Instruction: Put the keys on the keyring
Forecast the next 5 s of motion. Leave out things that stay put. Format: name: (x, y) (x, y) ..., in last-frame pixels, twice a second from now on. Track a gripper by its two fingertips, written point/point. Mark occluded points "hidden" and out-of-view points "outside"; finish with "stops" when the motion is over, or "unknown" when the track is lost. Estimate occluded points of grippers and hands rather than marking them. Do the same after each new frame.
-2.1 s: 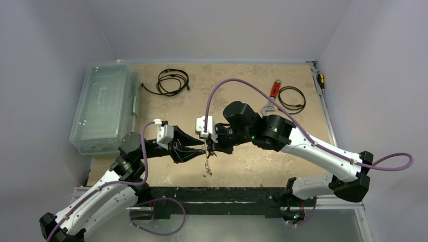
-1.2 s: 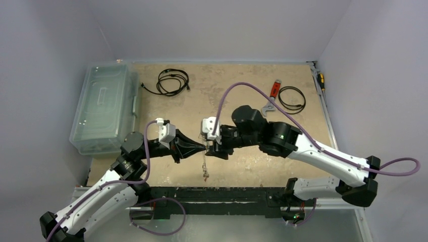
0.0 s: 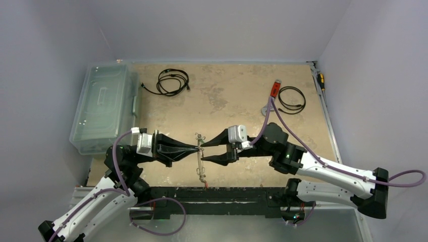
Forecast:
large metal keyring plate: (201, 157) (198, 157) (196, 158) (198, 158) (196, 155) (193, 155) stops
key with red tag: (205, 185) (205, 183) (207, 184) (214, 181) (208, 176) (197, 178) (187, 182) (188, 182) (199, 180) (196, 188) (192, 188)
key with green tag: (202, 148) (199, 149) (197, 149) (197, 149) (195, 144) stops
robot's right gripper: (201, 158)/(200, 146) (194, 158)/(193, 147) (196, 159)/(195, 147) (200, 157)/(199, 147) (199, 152)/(199, 146) (197, 149)/(197, 149) (195, 150)/(195, 150) (197, 152)/(197, 146) (195, 151)/(195, 146) stops

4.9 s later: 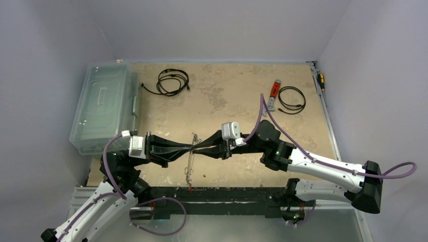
large metal keyring plate: (191, 158) (191, 156) (192, 158) (196, 157) (201, 155) stops
key with red tag: (191, 189) (198, 181) (197, 185) (194, 180) (199, 177) (196, 179) (203, 178) (203, 182) (204, 182) (206, 179) (207, 181)
key with green tag: (196, 144) (194, 146) (194, 149) (200, 151) (206, 149) (208, 150) (211, 151) (210, 152) (209, 150) (206, 147) (204, 145)
robot's left gripper: (192, 145)/(192, 146) (192, 145)/(192, 146) (192, 145)/(192, 146) (188, 138)/(190, 153) (192, 141)/(194, 152) (198, 141)/(199, 147) (202, 142)/(203, 149) (204, 145)/(204, 148) (205, 147)/(205, 148) (202, 148)/(202, 149) (201, 147)/(201, 148)
robot's right gripper: (192, 151)/(192, 147) (192, 150)/(192, 146) (191, 149)/(191, 149) (195, 151)/(195, 151) (203, 146)/(203, 146) (205, 147)/(205, 147) (207, 147)/(207, 147) (206, 148)/(206, 148) (205, 149)/(205, 149) (208, 152)/(208, 140) (212, 154)/(213, 143)

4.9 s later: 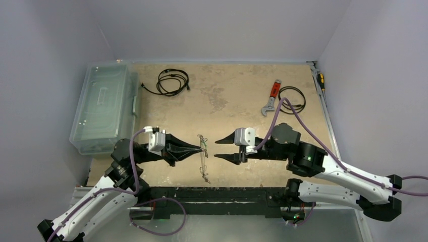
key with red tag: (207, 181) (206, 184) (206, 184) (206, 183) (207, 184) (207, 184) (204, 181) (204, 181) (202, 181) (197, 180) (198, 181)
key with green tag: (205, 145) (203, 146) (202, 146) (201, 145) (200, 146) (200, 147) (201, 149) (207, 150) (213, 152) stops
robot's right gripper: (214, 154)/(215, 142) (205, 152)/(205, 145) (203, 151)/(204, 147) (203, 150)/(203, 150) (202, 151)/(202, 151) (201, 153)/(201, 149) (198, 152)/(198, 152) (200, 151)/(200, 151) (208, 150)/(208, 150) stops

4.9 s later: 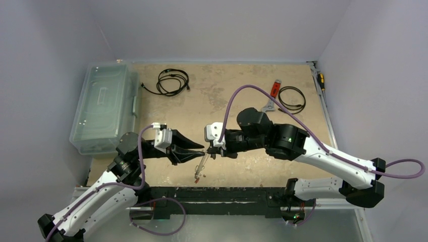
key with red tag: (197, 180) (203, 183) (203, 183) (205, 184) (208, 183) (207, 185) (193, 184) (199, 180) (203, 176) (204, 183) (203, 177)
key with green tag: (213, 154) (211, 151) (207, 148) (205, 148) (203, 146) (201, 149) (201, 150) (203, 146) (201, 144) (201, 145) (204, 142)
robot's left gripper: (205, 147)/(205, 153) (205, 150)/(205, 151) (202, 150)/(202, 151) (201, 150)/(201, 151) (201, 150)/(201, 151) (199, 149)/(199, 150) (199, 148)/(199, 149) (199, 147)/(199, 148) (198, 146)/(198, 147) (197, 146)/(197, 148) (194, 137)/(197, 151)
robot's right gripper: (207, 151)/(207, 151) (207, 151)/(207, 151) (210, 155)/(210, 142) (207, 153)/(206, 147) (205, 152)/(205, 151) (204, 151)/(204, 151) (200, 152)/(200, 152) (201, 156)/(200, 149) (199, 155)/(198, 150) (198, 150)/(198, 150) (203, 148)/(203, 148)

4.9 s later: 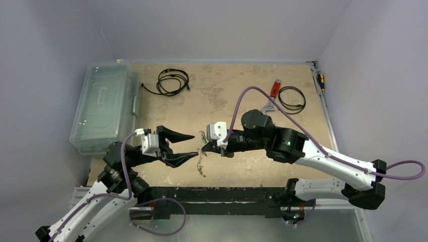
large metal keyring plate: (201, 152) (203, 157) (210, 157) (207, 158) (209, 157) (208, 155) (205, 154) (202, 152) (199, 152) stops
key with red tag: (203, 175) (203, 188) (216, 180) (210, 183) (217, 177) (217, 177) (213, 179) (213, 178) (208, 179) (204, 181) (202, 181)
key with green tag: (204, 142) (207, 146) (213, 148) (211, 148) (212, 145) (209, 143) (204, 141) stops
robot's left gripper: (195, 137)/(198, 152) (199, 137)/(201, 148) (206, 143)/(207, 148) (208, 145)/(208, 148) (208, 147)/(208, 148) (203, 146)/(203, 147) (200, 145)/(200, 146) (198, 142)/(198, 143) stops
robot's right gripper: (202, 148)/(202, 148) (207, 145)/(207, 145) (209, 147)/(209, 147) (209, 147)/(209, 147) (208, 147)/(208, 144) (216, 148)/(219, 132) (207, 154)/(209, 141) (202, 155)/(204, 143) (199, 150)/(199, 144) (197, 147)/(197, 147) (198, 149)/(198, 149)

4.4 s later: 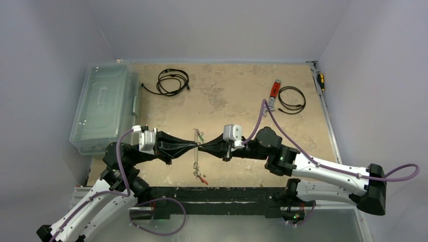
large metal keyring plate: (197, 152) (197, 153) (197, 154) (197, 154) (199, 155) (200, 154) (201, 145) (204, 135) (203, 124) (203, 116) (212, 125)
key with red tag: (204, 181) (202, 181) (201, 181) (199, 181) (197, 180) (196, 178) (196, 167) (199, 154) (194, 129) (191, 108) (194, 113)
key with green tag: (201, 139) (202, 139) (202, 140) (202, 140) (203, 141) hidden hidden hidden hidden hidden (225, 144)
robot's left gripper: (197, 142)/(197, 143) (195, 143)/(196, 144) (194, 143)/(194, 144) (195, 143)/(195, 144) (197, 143)/(197, 144) (198, 141)/(198, 142) (187, 125)/(196, 148) (168, 113)/(184, 129) stops
robot's right gripper: (198, 147)/(198, 147) (198, 149)/(198, 149) (200, 148)/(200, 148) (201, 143)/(201, 143) (200, 142)/(200, 142) (202, 141)/(202, 141) (203, 134)/(203, 134) (207, 116)/(207, 116) (195, 81)/(195, 81) (214, 125)/(214, 125) (223, 138)/(223, 138)

